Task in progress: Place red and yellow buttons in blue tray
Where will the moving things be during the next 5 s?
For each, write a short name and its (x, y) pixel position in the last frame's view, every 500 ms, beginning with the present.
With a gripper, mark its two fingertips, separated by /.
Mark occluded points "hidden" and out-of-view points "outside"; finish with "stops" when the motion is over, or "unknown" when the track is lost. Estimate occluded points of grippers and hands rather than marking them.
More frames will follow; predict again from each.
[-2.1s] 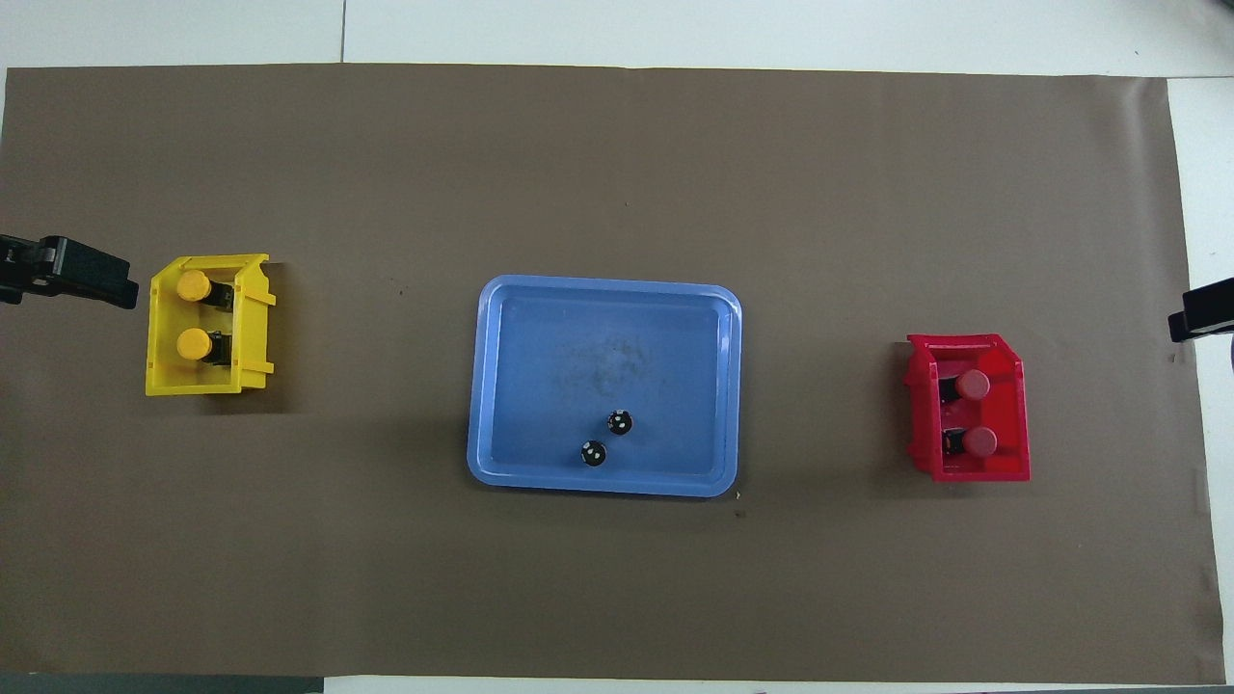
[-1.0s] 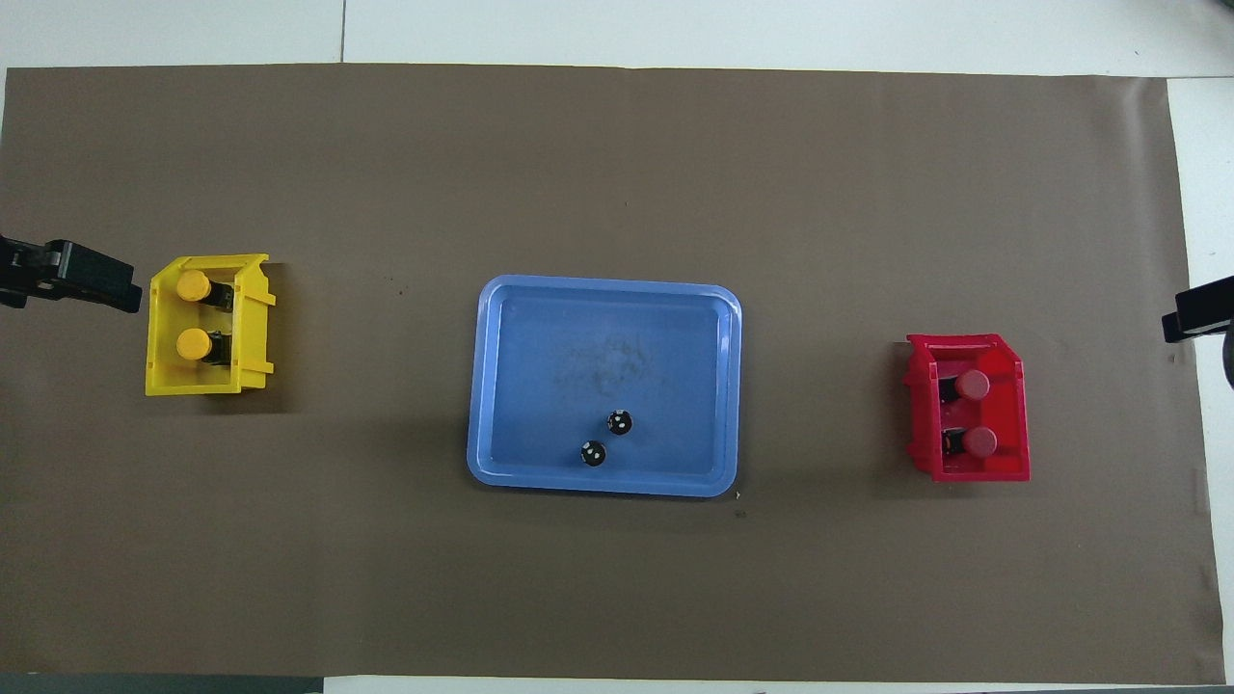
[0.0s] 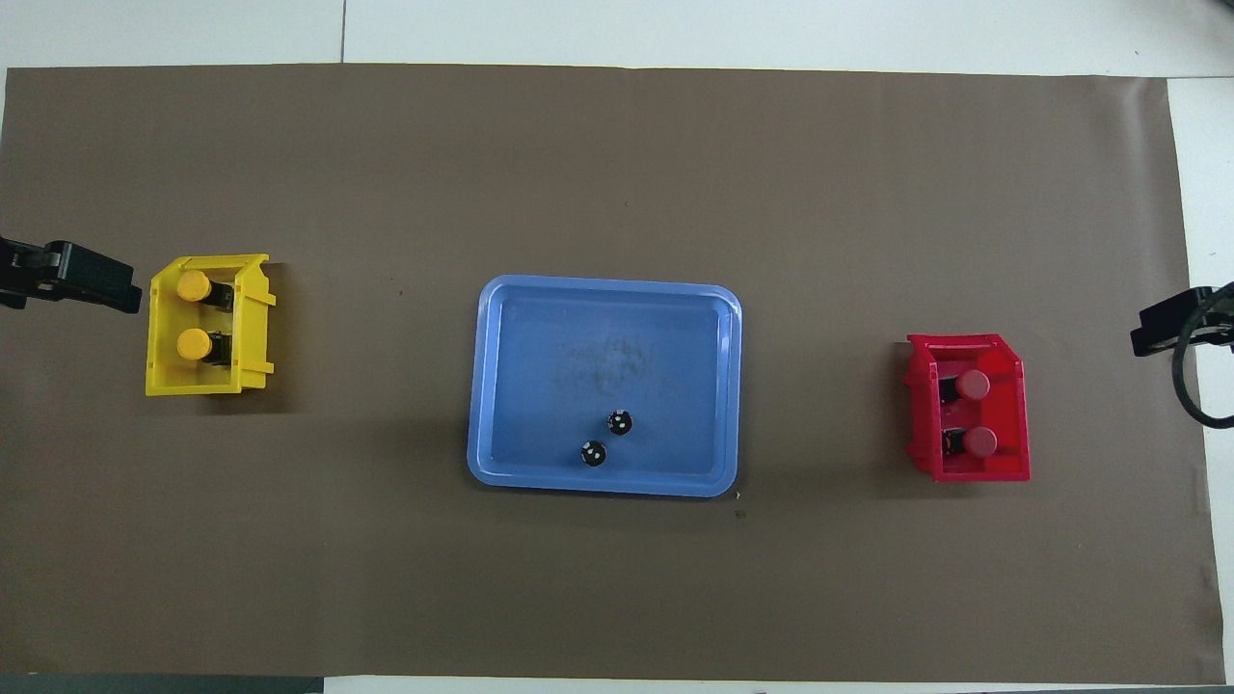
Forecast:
red button: (968, 386) (968, 386) (968, 386) (968, 386) (968, 386) (969, 386) (985, 365) (860, 319) hidden hidden hidden
robot's left gripper: (125, 299)/(18, 296) (125, 299)/(18, 296) (125, 299)/(18, 296) (125, 299)/(18, 296) (125, 299)/(18, 296) (125, 300)/(18, 297) (106, 301)/outside (140, 304)/(48, 308) (192, 315)/(135, 319) (209, 327)/(156, 332) (218, 340)/(170, 344)
robot's right gripper: outside/(1142, 342) (1116, 322)/(1046, 326) (1028, 340)/(974, 343) (1008, 360)/(959, 363) (995, 379)/(950, 381) (984, 384)/(951, 387) (1002, 371)/(969, 373) (899, 300)/(860, 300) (651, 332)/(616, 328) (638, 345)/(606, 342) (640, 354)/(601, 351)

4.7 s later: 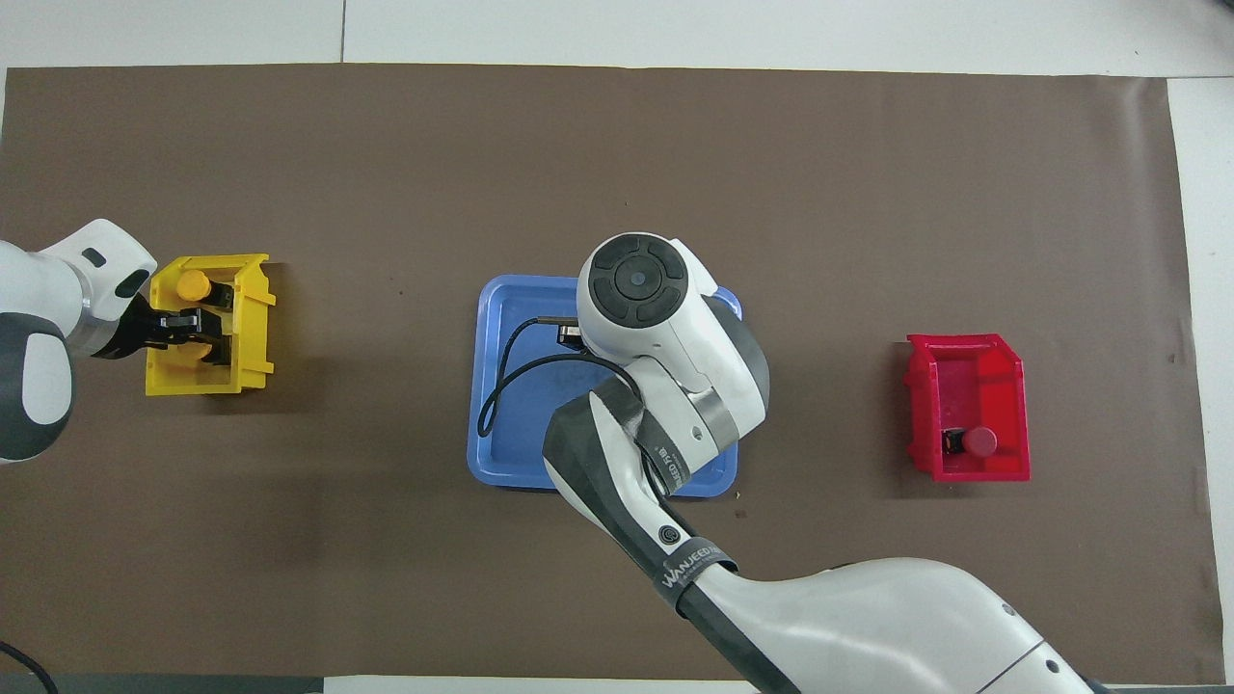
red button: (974, 441) (974, 441) hidden (974, 441) (974, 441) (974, 441) (974, 441) (974, 441) (981, 409) (844, 346) hidden
yellow button: (201, 345) (201, 345) (218, 314) (428, 350) hidden hidden (561, 355) stops
robot's left gripper: (212, 332)/(160, 337) (211, 340)/(179, 344) (165, 302)/(127, 306) (475, 344)/(440, 345) (557, 357)/(525, 358) (574, 352)/(543, 353) (579, 349)/(526, 352) (447, 311)/(362, 319) (161, 278)/(65, 283) (132, 269)/(43, 276) (190, 276)/(130, 280)
robot's right gripper: (637, 351)/(605, 348) (651, 340)/(595, 334) (859, 311)/(790, 310) (1019, 399)/(957, 407) (1023, 415)/(968, 423) (1004, 425)/(955, 433) (998, 434)/(951, 442) (988, 438)/(957, 443) (1020, 398)/(985, 404) (829, 313)/(791, 312) (694, 317)/(662, 316)

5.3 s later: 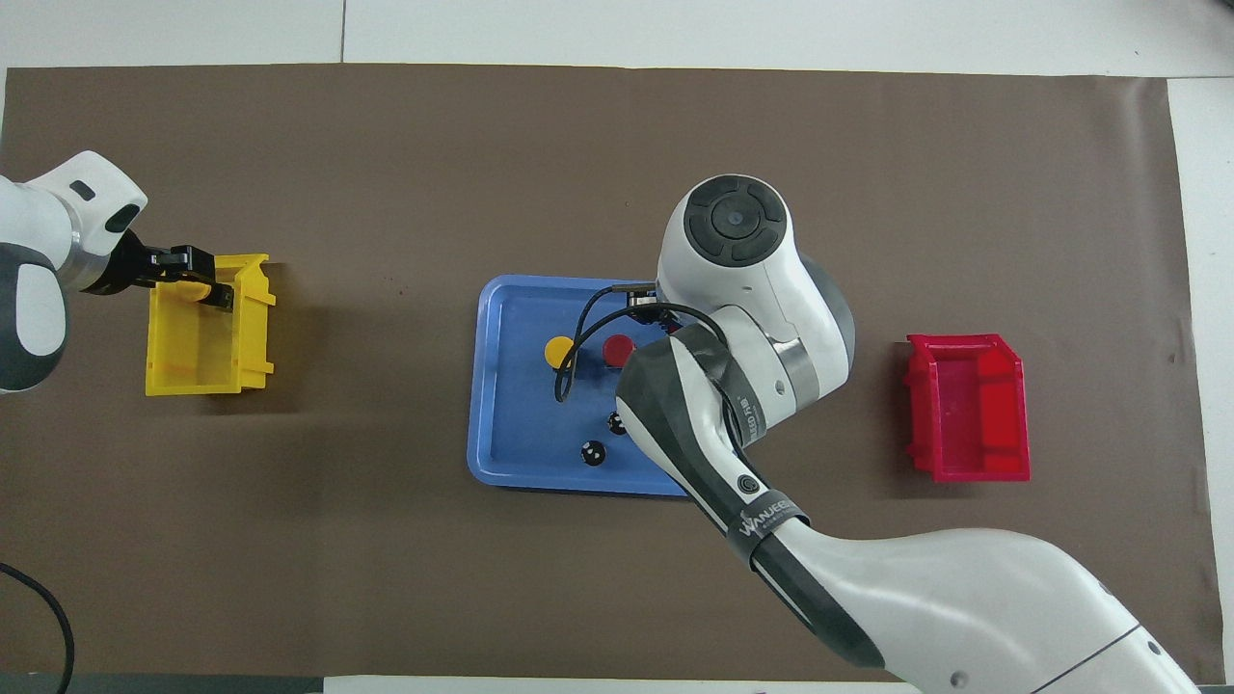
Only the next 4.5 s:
yellow button: (201, 289) (201, 289) (199, 288) (174, 265) (240, 272) (378, 310) (511, 347) stops
robot's left gripper: (205, 272)/(149, 276) (218, 275)/(163, 278) (209, 281)/(178, 283) (153, 253)/(117, 256) (343, 250)/(308, 257) (503, 301)/(472, 307) (520, 333)/(490, 338) (529, 333)/(471, 342) (443, 306)/(360, 315) (205, 318)/(104, 318)
robot's right gripper: (700, 323)/(668, 323) (708, 336)/(673, 336) (799, 305)/(718, 297) (1028, 293)/(924, 279) (1219, 311)/(1100, 299) outside/(1126, 314) outside/(1143, 327) outside/(1152, 325) outside/(1171, 326) outside/(1171, 327)

